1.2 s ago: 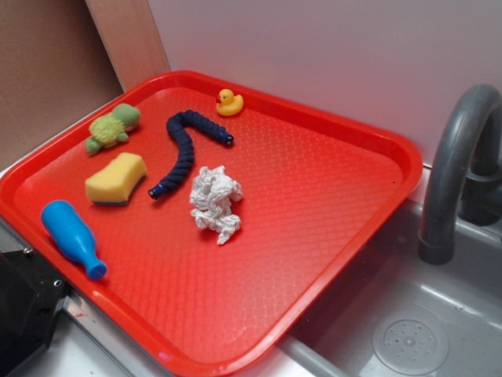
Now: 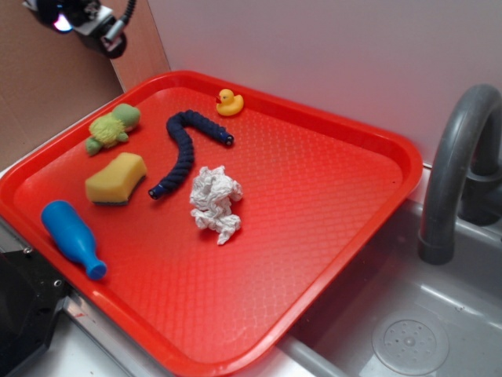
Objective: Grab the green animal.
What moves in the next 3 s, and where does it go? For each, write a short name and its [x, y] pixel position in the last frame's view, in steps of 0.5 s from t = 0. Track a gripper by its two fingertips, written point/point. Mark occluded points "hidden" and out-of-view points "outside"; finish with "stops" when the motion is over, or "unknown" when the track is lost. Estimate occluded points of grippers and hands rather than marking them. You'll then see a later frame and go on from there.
green plush turtle: [112, 128] [112, 128] [112, 128] [112, 128] [108, 134] [116, 98] [124, 63]
black robot gripper: [63, 30]/[94, 49] [83, 61]/[115, 83] [100, 88]/[129, 112] [102, 111]/[130, 137] [104, 123]/[124, 145] [112, 87]/[134, 107] [121, 50]/[144, 69]

